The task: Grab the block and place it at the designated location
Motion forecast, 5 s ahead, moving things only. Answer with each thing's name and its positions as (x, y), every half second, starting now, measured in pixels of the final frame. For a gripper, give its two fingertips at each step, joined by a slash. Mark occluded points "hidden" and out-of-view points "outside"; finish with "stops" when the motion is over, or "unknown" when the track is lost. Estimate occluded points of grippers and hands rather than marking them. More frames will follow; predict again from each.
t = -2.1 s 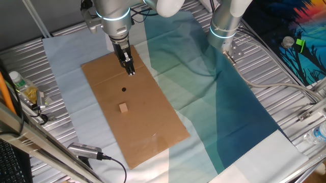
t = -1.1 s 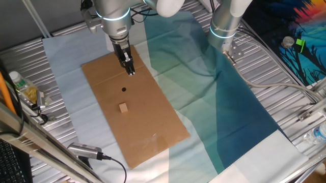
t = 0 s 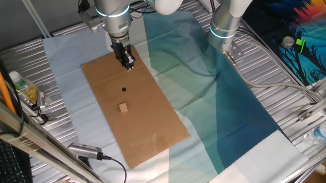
gripper: (129, 71)/(124, 66) (126, 69)/(126, 69) (126, 69)/(126, 69) (126, 69)/(126, 69) (126, 69)/(126, 69) (126, 69)/(126, 69) (126, 70)/(126, 70) (122, 76)/(122, 76) (120, 90)/(120, 90) (121, 92)/(121, 92) (121, 92)/(121, 92)

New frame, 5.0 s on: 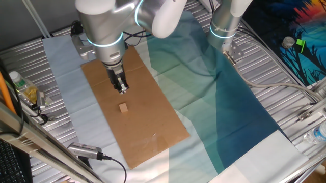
gripper: (121, 92)/(121, 92) (123, 98)/(119, 92) (124, 104)/(118, 94) (125, 107)/(119, 98) (125, 109)/(120, 99) (126, 110)/(120, 100) (126, 111)/(121, 101) (126, 111)/(122, 102) stops

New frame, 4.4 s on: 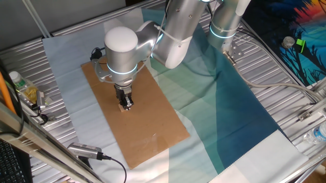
small wooden block: (123, 107) (122, 106) (121, 106) (121, 101) (119, 96) (117, 89) (115, 86) (119, 85) (121, 86) (122, 87) (123, 88)
gripper: (126, 110)/(123, 104) (125, 109)/(122, 104) (124, 108)/(121, 103) (124, 103)/(121, 99) (122, 97)/(119, 93) (121, 90)/(118, 87) (117, 88)/(114, 84) (123, 86)/(120, 82) (125, 88)/(121, 85) stops

